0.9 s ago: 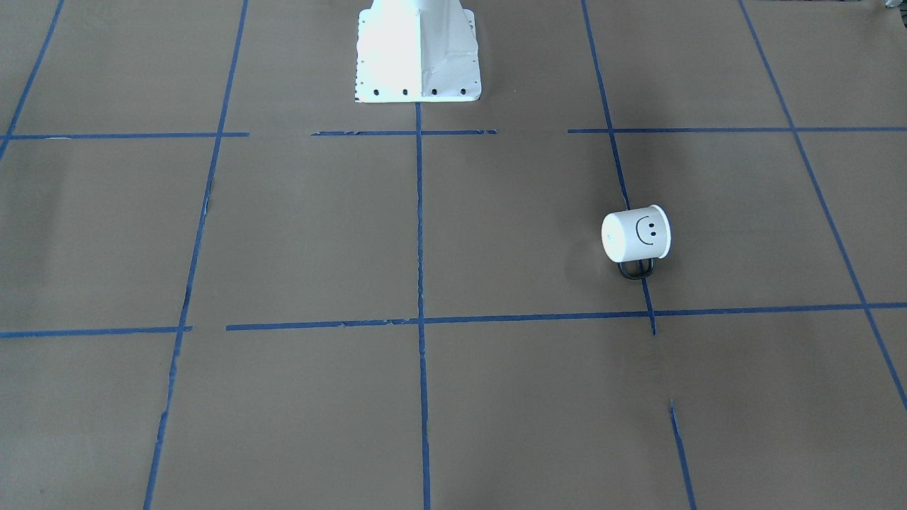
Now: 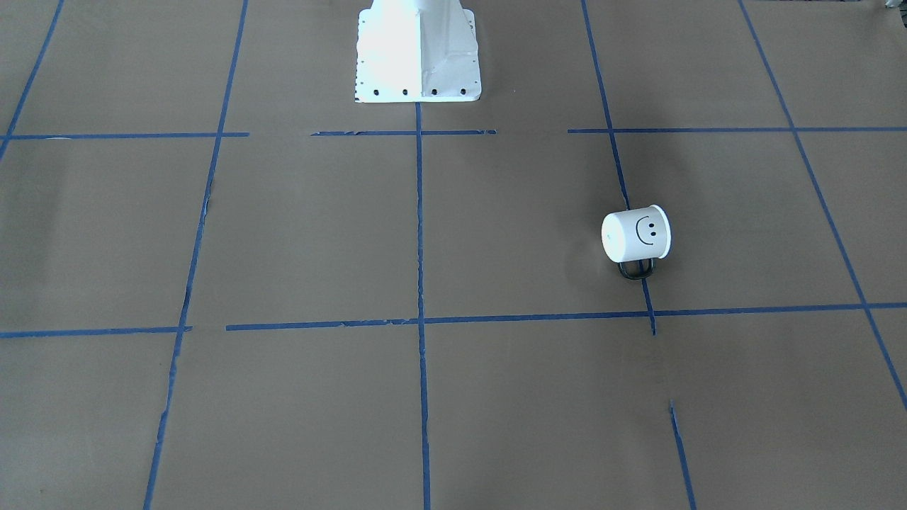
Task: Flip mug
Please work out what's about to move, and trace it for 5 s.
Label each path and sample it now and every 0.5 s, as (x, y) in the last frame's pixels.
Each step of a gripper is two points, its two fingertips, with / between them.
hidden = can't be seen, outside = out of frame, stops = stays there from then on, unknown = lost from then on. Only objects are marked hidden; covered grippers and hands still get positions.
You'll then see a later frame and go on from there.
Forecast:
white smiley mug with black handle: (636, 237) (636, 237) (636, 237) (635, 237) (634, 237) (632, 238) (602, 244) (567, 250) (502, 256) (452, 238) (435, 231)
robot's left gripper: outside outside/(852, 205) (782, 215)/(740, 205) (702, 208)/(674, 195) (669, 233)/(650, 219) (625, 231)/(618, 225) (596, 234)/(595, 234) (548, 250)/(547, 249) (469, 259)/(467, 259) (415, 241)/(413, 242) (413, 235)/(408, 237)

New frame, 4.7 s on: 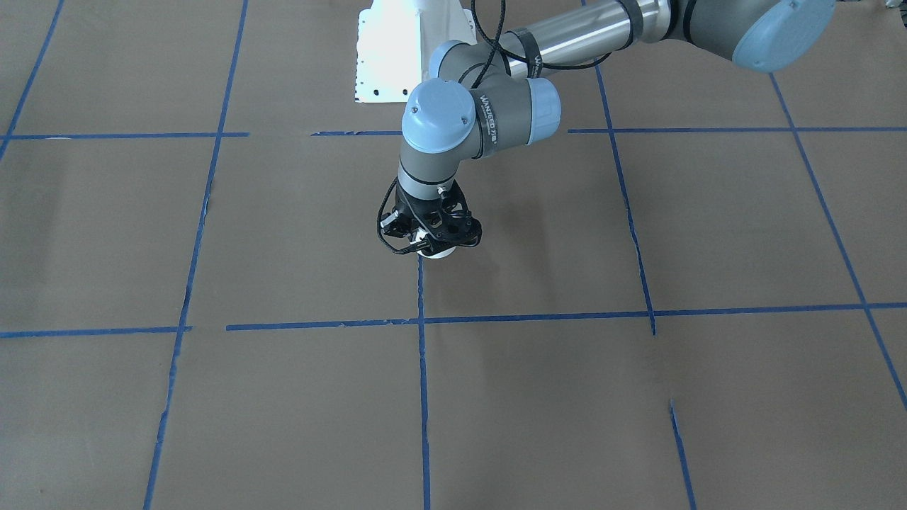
robot's left gripper: (413, 238)/(410, 239) (417, 231)/(401, 236) (483, 206)/(435, 208) (659, 241)/(604, 232) outside/(856, 225) outside outside outside outside stops

